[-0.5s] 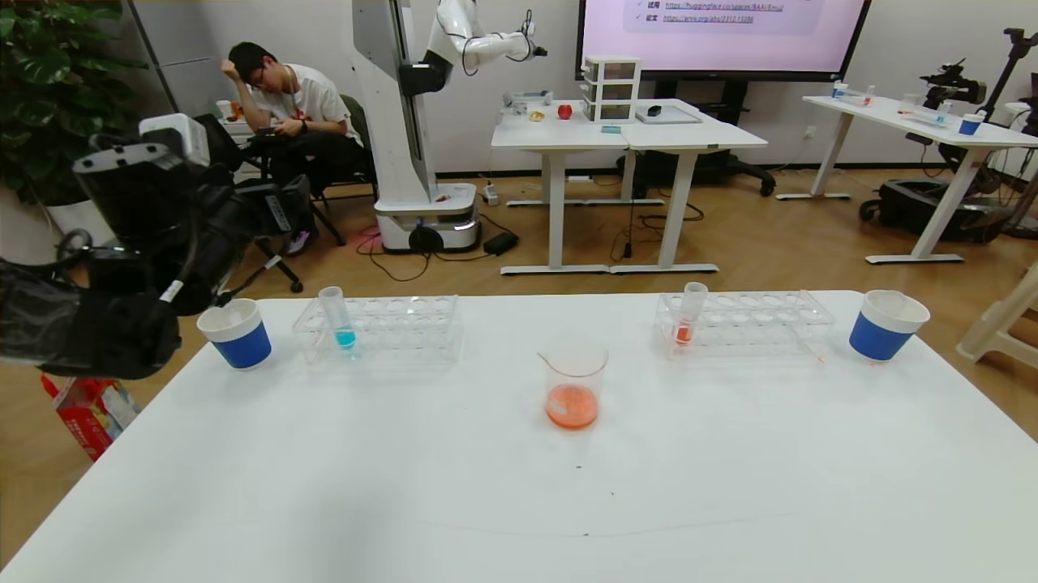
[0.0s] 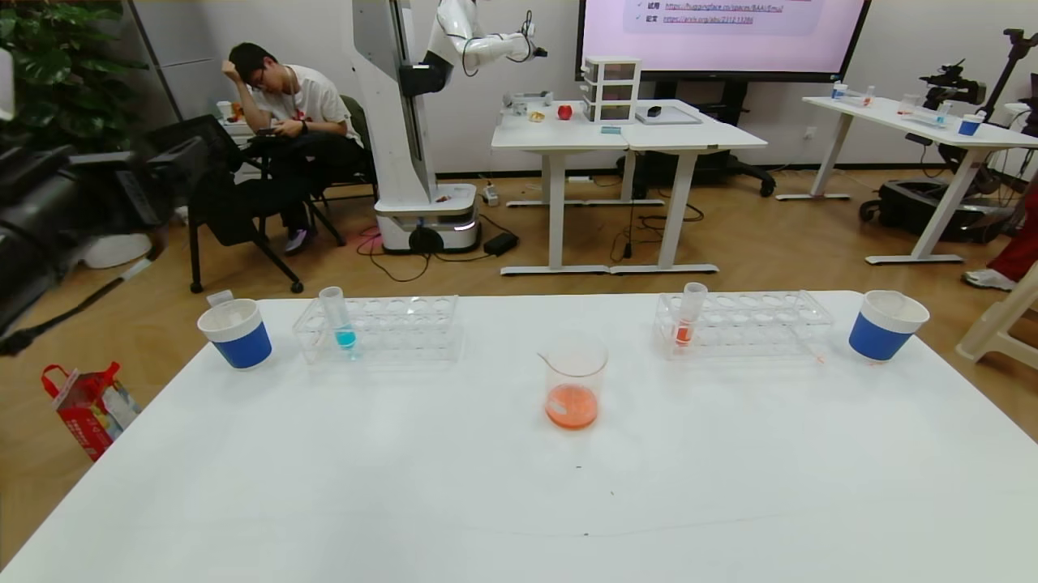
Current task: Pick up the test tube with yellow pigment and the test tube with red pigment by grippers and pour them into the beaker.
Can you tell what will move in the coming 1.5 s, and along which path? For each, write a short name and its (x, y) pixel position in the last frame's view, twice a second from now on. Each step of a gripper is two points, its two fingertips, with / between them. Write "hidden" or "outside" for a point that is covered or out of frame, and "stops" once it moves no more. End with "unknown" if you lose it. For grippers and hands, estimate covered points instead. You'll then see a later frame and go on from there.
robot's left gripper: (90, 159)/(209, 149) outside/(4, 259) outside outside

